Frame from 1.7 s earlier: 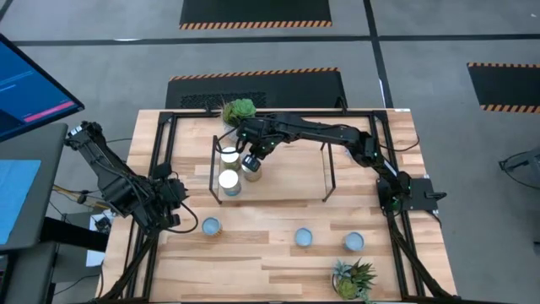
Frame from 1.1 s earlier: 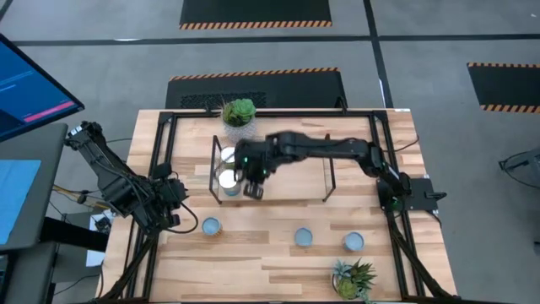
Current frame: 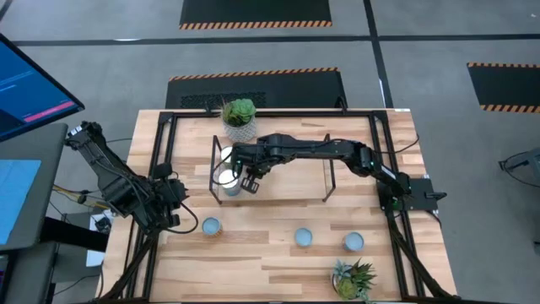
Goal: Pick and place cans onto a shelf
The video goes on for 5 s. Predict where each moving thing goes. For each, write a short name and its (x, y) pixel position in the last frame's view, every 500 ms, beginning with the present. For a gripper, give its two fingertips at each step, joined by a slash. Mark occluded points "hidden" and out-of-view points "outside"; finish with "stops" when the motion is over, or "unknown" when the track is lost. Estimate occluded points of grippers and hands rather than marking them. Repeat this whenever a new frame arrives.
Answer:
robot's left gripper: (188, 191)/(189, 195) (188, 191)/(189, 195) (188, 191)/(189, 195) (189, 192)/(190, 197) (195, 211)/(195, 216) (198, 212)/(198, 216) (201, 210)/(201, 215) (206, 207)/(206, 212) stops
robot's right gripper: (253, 171)/(253, 170) (253, 171)/(253, 170) (250, 177)/(250, 176) (250, 205)/(251, 204) (270, 219)/(271, 218) (296, 220)/(297, 219) (345, 236)/(346, 236) (345, 239)/(354, 238) (339, 243)/(350, 242) (340, 243)/(350, 242) (348, 238)/(351, 238)

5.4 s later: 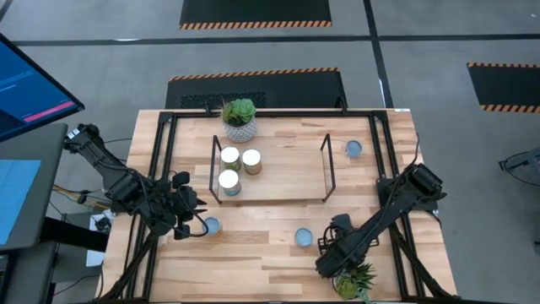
robot's right gripper: (347, 237)/(348, 237) (315, 218)/(315, 218) (290, 178)/(290, 177) (283, 161)/(284, 161) (284, 160)/(284, 160) (280, 162)/(283, 160) (277, 166)/(281, 163) (277, 161)/(281, 158) (274, 185)/(277, 181) (296, 203)/(301, 200) (299, 142)/(304, 139)

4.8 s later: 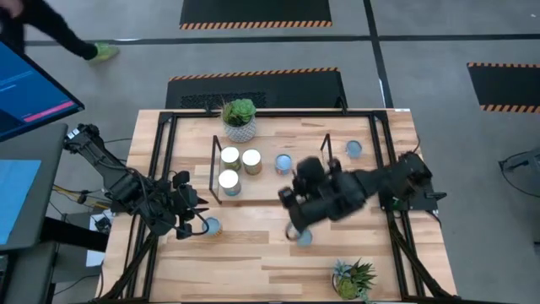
robot's left gripper: (208, 204)/(209, 208) (209, 199)/(209, 204) (210, 184)/(212, 188) (212, 172)/(214, 176) (212, 172)/(215, 175) (212, 174)/(215, 178) (212, 174)/(215, 178) (212, 174)/(215, 178) (212, 178)/(214, 182) stops
robot's right gripper: (294, 170)/(299, 167) (318, 109)/(323, 107) (346, 118)/(351, 115) (350, 137)/(355, 137) (345, 145)/(350, 145) (349, 143)/(353, 143) (344, 152)/(354, 151) (350, 150)/(350, 150) (351, 129)/(351, 129) (320, 101)/(320, 101) (295, 124)/(295, 124)

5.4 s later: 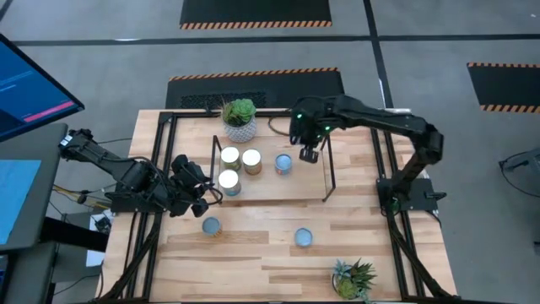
robot's right gripper: (300, 142)/(300, 142) (305, 158)/(305, 158) (304, 159)/(304, 159) (305, 166)/(305, 165) (309, 170)/(309, 169) (307, 170)/(308, 167) (306, 167)/(307, 164) (296, 186)/(297, 183) (297, 215)/(297, 211) (296, 236)/(297, 228) (296, 233)/(297, 224)

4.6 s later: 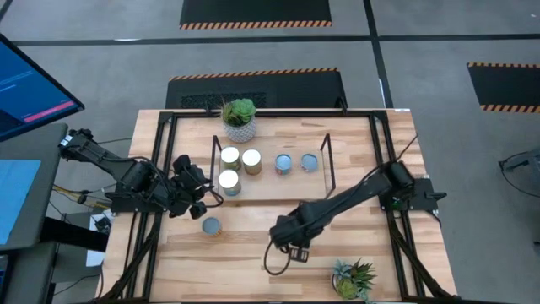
short can with blue-grey lid: hidden (307, 234) (307, 233) (307, 233) (307, 233) (307, 233) (309, 234) (310, 233) (302, 222) (302, 210) (304, 198)
robot's right gripper: (299, 238)/(301, 229) (298, 230)/(298, 222) (304, 227)/(304, 220) (307, 225)/(306, 218) (301, 226)/(300, 219) (306, 224)/(304, 217) (302, 229)/(301, 222) (308, 231)/(307, 225) (301, 221)/(301, 220) (294, 193)/(294, 193) (298, 185)/(298, 185)

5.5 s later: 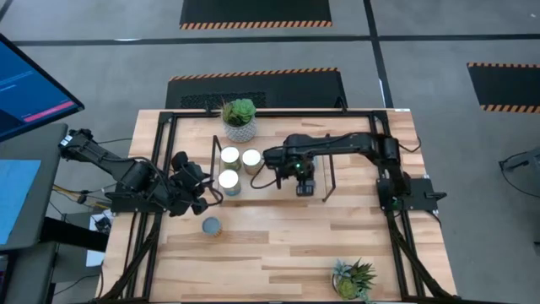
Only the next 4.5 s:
robot's left gripper: (212, 176)/(214, 180) (212, 175)/(214, 179) (212, 175)/(214, 179) (212, 175)/(214, 179) (212, 177)/(214, 181) (212, 177)/(214, 181) (212, 177)/(214, 181) (212, 178)/(214, 182) (212, 180)/(214, 183) (199, 199)/(201, 203)
robot's right gripper: (309, 178)/(309, 178) (309, 171)/(309, 170) (307, 173)/(307, 171) (308, 174)/(308, 171) (307, 176)/(307, 168) (292, 184)/(292, 177) (295, 184)/(296, 178) (298, 184)/(299, 178) (295, 183)/(296, 176) (294, 187)/(294, 180)

